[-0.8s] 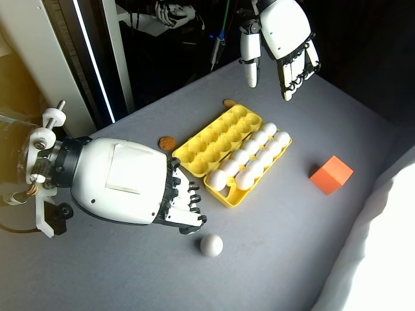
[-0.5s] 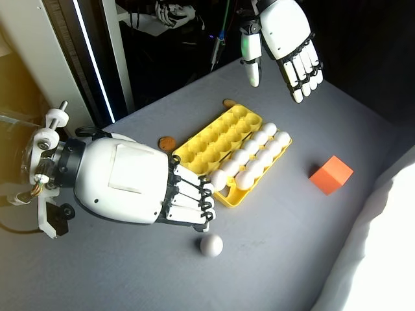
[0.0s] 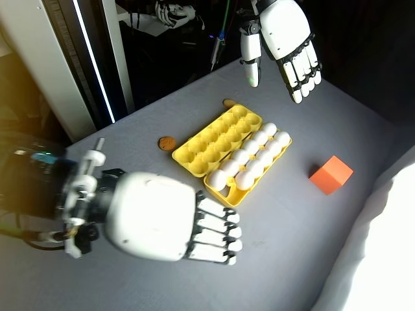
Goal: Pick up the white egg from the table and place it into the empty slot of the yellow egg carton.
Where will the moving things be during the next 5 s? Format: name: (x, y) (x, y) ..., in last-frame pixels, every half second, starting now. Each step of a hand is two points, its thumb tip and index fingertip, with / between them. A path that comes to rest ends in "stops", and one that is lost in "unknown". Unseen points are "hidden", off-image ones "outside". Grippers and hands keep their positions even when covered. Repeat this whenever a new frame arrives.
left robot hand: (177, 204)/(235, 219) (198, 229)/(251, 251) (206, 231)/(252, 246) (203, 232)/(240, 244) (203, 235)/(233, 244) (203, 237)/(225, 244) (205, 234)/(223, 239) (213, 217)/(231, 221) (220, 199)/(239, 203) (226, 186)/(245, 188) (224, 188)/(246, 189)

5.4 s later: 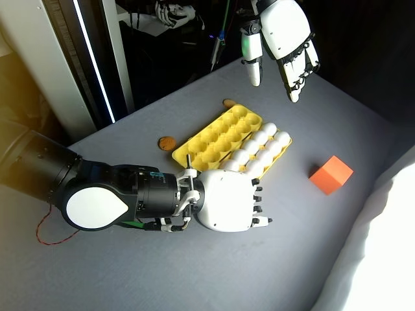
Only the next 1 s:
left robot hand: (223, 187)/(246, 190) (222, 187)/(255, 192) (214, 180)/(256, 188)

